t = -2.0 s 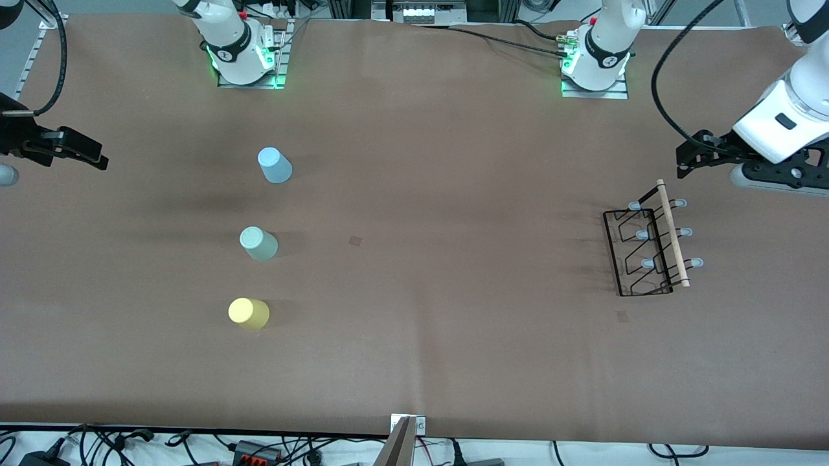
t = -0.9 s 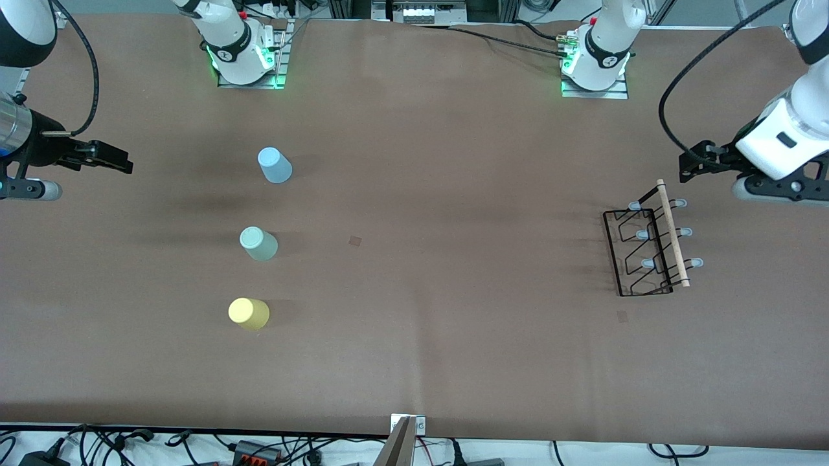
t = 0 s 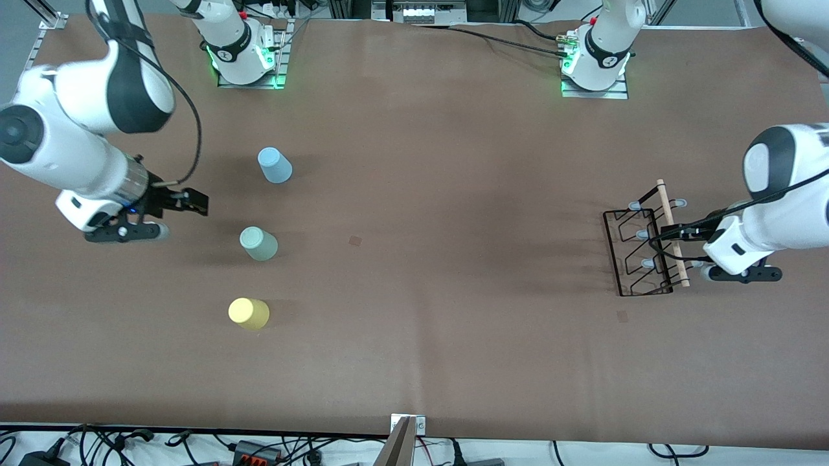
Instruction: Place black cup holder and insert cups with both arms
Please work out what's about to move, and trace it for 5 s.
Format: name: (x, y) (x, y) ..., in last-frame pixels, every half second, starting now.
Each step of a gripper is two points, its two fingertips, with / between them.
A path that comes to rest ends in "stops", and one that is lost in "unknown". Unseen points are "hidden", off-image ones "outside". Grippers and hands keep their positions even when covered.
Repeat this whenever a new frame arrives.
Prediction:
black wire cup holder with wooden handle: (650, 243) (650, 243) (650, 243) (638, 238) (614, 228) (580, 221) (520, 221) (460, 220) (433, 216) (426, 211) (426, 211)
pale green cup: (259, 243) (259, 243) (259, 243) (259, 243) (259, 243) (256, 243) (243, 243) (231, 242) (222, 239) (234, 228) (300, 198)
robot's left gripper: (664, 236)/(703, 236) (655, 245)/(684, 245) (657, 243)/(678, 243) (666, 240)/(672, 240) (669, 230)/(676, 230) (576, 219)/(583, 220) (488, 212)/(495, 213) (443, 206)/(450, 207) (429, 202)/(435, 203) (418, 205)/(434, 207) (461, 202)/(504, 205)
robot's right gripper: (163, 215)/(204, 213) (197, 231)/(235, 227) (214, 232)/(250, 228) (230, 241)/(264, 236) (232, 240)/(266, 235) (236, 240)/(264, 236) (238, 242)/(261, 238) (214, 242)/(238, 236) (199, 230)/(225, 225) (202, 230)/(228, 226) (262, 205)/(289, 205)

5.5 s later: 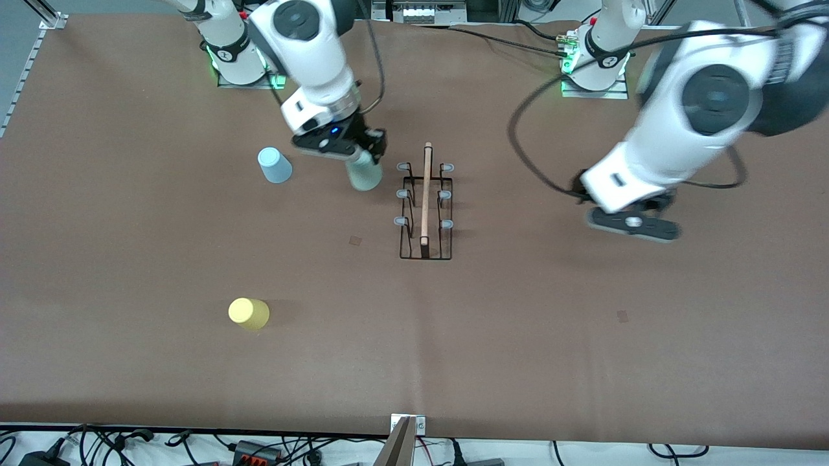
pale green cup: (363, 170) (388, 161) (399, 162) (400, 173) (404, 178) stops
robot's left gripper: (580, 200)/(629, 209) (670, 197)/(723, 210) (680, 182)/(731, 194) (682, 183)/(734, 185) (680, 170)/(731, 173) (681, 165)/(732, 168) stops
robot's right gripper: (347, 159)/(373, 163) (376, 149)/(401, 153) (388, 152)/(412, 155) (388, 156)/(419, 160) (353, 166)/(392, 172) (226, 238)/(266, 237) (221, 282)/(258, 276) (218, 300)/(254, 295) (219, 311)/(255, 305) (223, 317)/(258, 311) (229, 320)/(255, 315)

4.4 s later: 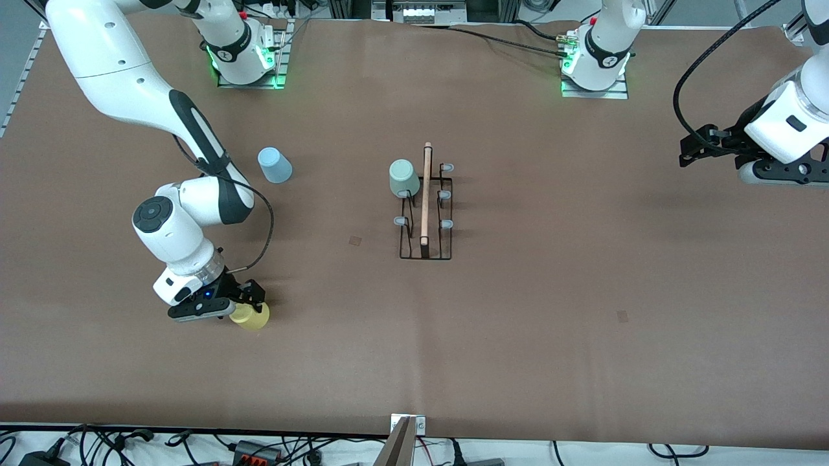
yellow cup: (249, 313) (247, 315) (266, 288) (340, 247) (396, 218) (401, 224) stops
robot's right gripper: (222, 317)/(258, 311) (229, 319)/(255, 315) (247, 288)/(276, 282) (350, 220)/(380, 218) (381, 219)/(409, 217) (385, 218)/(415, 216) (351, 223)/(392, 224) (176, 223)/(223, 225) (22, 170)/(75, 179) (53, 184)/(104, 191) (65, 187)/(117, 192)

